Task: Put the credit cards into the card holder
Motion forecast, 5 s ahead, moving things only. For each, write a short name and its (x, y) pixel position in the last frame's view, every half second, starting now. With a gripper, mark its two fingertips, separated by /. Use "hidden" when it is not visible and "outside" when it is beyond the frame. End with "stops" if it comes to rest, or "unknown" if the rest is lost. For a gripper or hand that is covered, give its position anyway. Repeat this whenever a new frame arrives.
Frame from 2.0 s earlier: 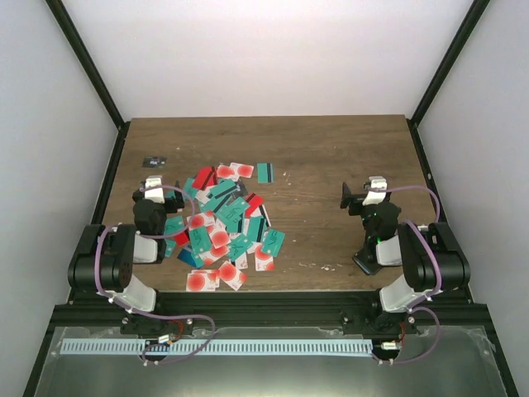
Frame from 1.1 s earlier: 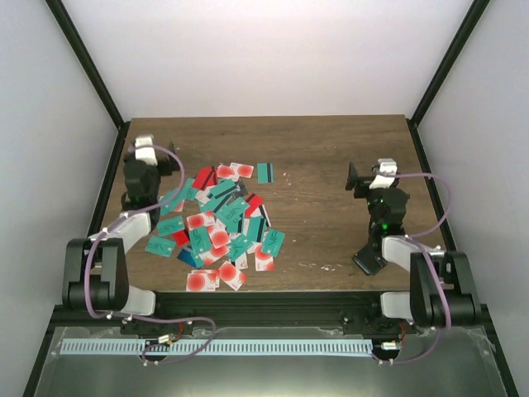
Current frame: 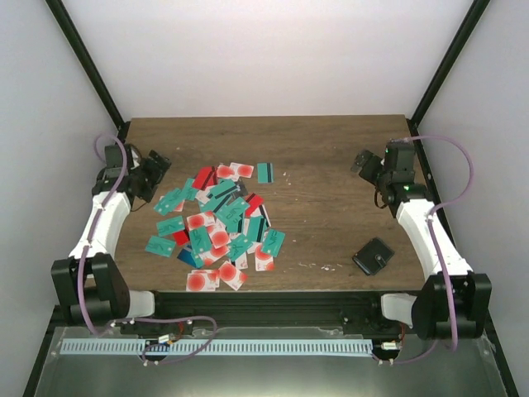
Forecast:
black card holder: (373, 256) (373, 256) (373, 256) (357, 248) (342, 240) (319, 237) stops
robot's left gripper: (157, 184)/(171, 159) (156, 214)/(178, 193) (179, 229)/(203, 214) (180, 232)/(204, 219) (199, 232)/(223, 222) (215, 194)/(247, 192) (248, 204)/(271, 203) (288, 233)/(306, 235) (303, 233)/(319, 235) stops
robot's right gripper: (358, 156)/(384, 172) (361, 214)/(386, 236) (362, 243)/(385, 267) (357, 250)/(373, 265) (328, 241)/(345, 251) (304, 236)/(330, 247) (311, 227)/(338, 238) (320, 235)/(346, 245) stops

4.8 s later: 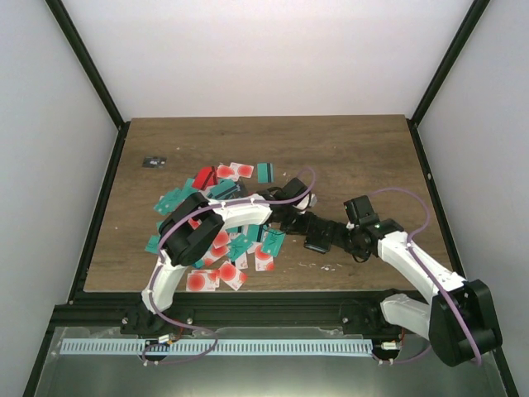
black card holder: (318, 235) (318, 235) (318, 235) (315, 228) (312, 222) (308, 208) (299, 200) (297, 199) (298, 201) (300, 204) (301, 214)
robot's left gripper: (307, 233)/(319, 233) (307, 234)/(312, 234) (309, 232)/(310, 232) (311, 216)/(312, 216) (308, 218)/(309, 218) (305, 204)/(306, 204) (290, 198)/(291, 198) (290, 197)/(291, 197) (291, 199)/(292, 200) (293, 200)/(294, 200) (294, 212)/(295, 212)
robot's right gripper: (323, 236)/(350, 247) (323, 236)/(350, 246) (321, 220)/(346, 228) (318, 217)/(339, 225) (316, 221)/(335, 231) (324, 233)/(343, 242) (311, 222)/(327, 229) (307, 216)/(320, 222) (306, 212)/(317, 217) (306, 212)/(310, 214) (312, 225)/(313, 225)

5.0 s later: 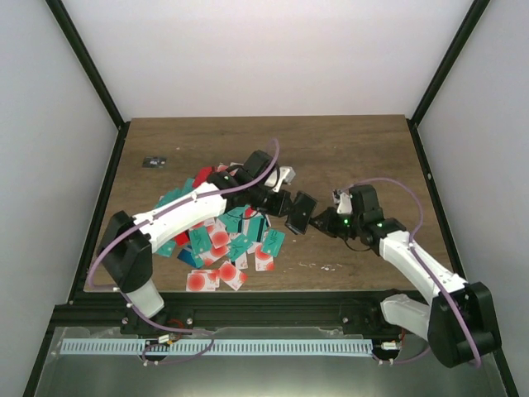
black card holder: (301, 213) (309, 233) (311, 225) (311, 220) (311, 228) stops
robot's left gripper: (294, 210)/(295, 210) (297, 220)/(306, 222) (290, 211)/(307, 218) (292, 211)/(309, 217) (289, 208)/(305, 213) (293, 216)/(305, 220) (291, 221)/(302, 224) (292, 221)/(303, 224) (299, 227)/(309, 230) (304, 230)/(313, 233) (305, 230)/(314, 232)
robot's right gripper: (311, 222)/(312, 222) (322, 243)/(322, 243) (322, 227)/(322, 228) (322, 230)/(323, 230) (328, 250)/(329, 250) (330, 255)/(337, 259) (325, 244)/(335, 250) (323, 247)/(329, 252) (324, 250)/(330, 255) (323, 242)/(330, 246) (332, 228)/(339, 232)

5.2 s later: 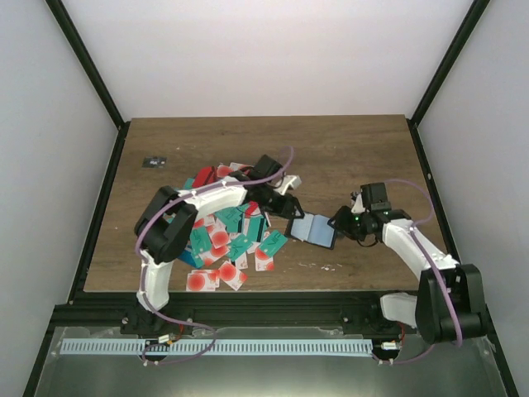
white card with red circles: (201, 282) (201, 282) (201, 282) (201, 282) (201, 282) (201, 283) (211, 283) (220, 283) (228, 283) (238, 283) (250, 280)
white card with red circles: (205, 279) (205, 279) (205, 279) (205, 279) (205, 279) (206, 279) (213, 279) (220, 279) (228, 279) (236, 279) hidden
robot's left gripper: (294, 215)/(304, 217) (282, 215)/(292, 217) (265, 218)/(276, 221) (212, 243)/(233, 244) (182, 268)/(205, 261) (184, 280)/(204, 272) (199, 280)/(217, 272) (205, 279)/(222, 272) (213, 279)/(229, 274) (223, 281)/(240, 279) (238, 285)/(253, 285)
robot's right gripper: (329, 222)/(336, 227) (316, 227)/(322, 232) (301, 229)/(308, 233) (289, 251)/(297, 253) (295, 270)/(303, 272) (299, 276)/(306, 279) (276, 301)/(286, 304) (232, 295)/(245, 299) (234, 293)/(248, 300) (239, 292)/(248, 299) (247, 292)/(254, 297)

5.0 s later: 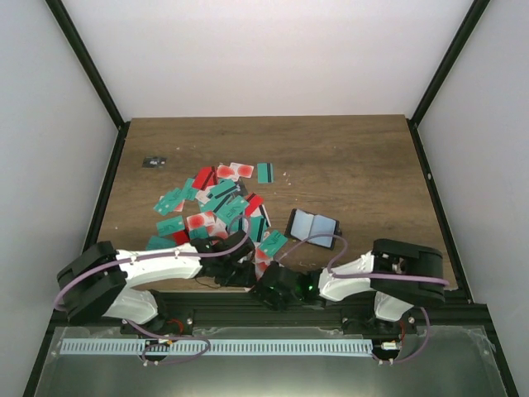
white card with red circles: (250, 280) (259, 279) (259, 280) (263, 282) (266, 285) (267, 286) (271, 286) (275, 284) (294, 244) (318, 225) (324, 222)
robot's left gripper: (240, 286)/(255, 286) (235, 286)/(252, 289) (244, 273)/(258, 278) (252, 279)/(266, 284) (254, 283)/(268, 288) (256, 290)/(268, 293) (259, 291)/(269, 293) (256, 274)/(268, 277) (256, 248)/(271, 249) (281, 232)/(294, 234) (288, 220)/(297, 221)
robot's right gripper: (248, 292)/(256, 297) (261, 295)/(270, 300) (264, 295)/(272, 300) (268, 293)/(276, 299) (264, 292)/(272, 297) (266, 292)/(272, 297) (267, 295)/(268, 295) (272, 294)/(272, 294) (292, 253)/(292, 254) (315, 234)/(316, 235) (320, 231)/(320, 231)

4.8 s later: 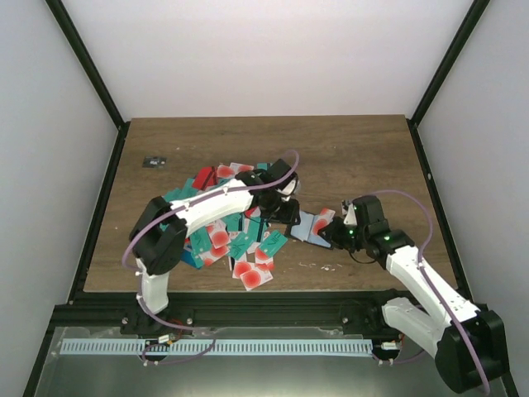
white card with red circles: (323, 222) (325, 221) (321, 223) (319, 227) (318, 225) (317, 223) (315, 224) (311, 226) (314, 225) (321, 219) (318, 216)
robot's left gripper: (289, 222)/(299, 223) (289, 224)/(297, 226) (283, 225)/(290, 226) (283, 220)/(289, 222) (289, 222)/(295, 223) (286, 226)/(289, 227) stops
robot's right gripper: (319, 232)/(320, 232) (320, 229)/(321, 229) (317, 230)/(317, 231) (316, 235)/(316, 235) (314, 235)/(315, 236) (314, 232)/(314, 232) (313, 231)/(313, 232) (308, 233)/(308, 233) (310, 234)/(311, 234) (318, 225)/(318, 226) (316, 221)/(316, 221)

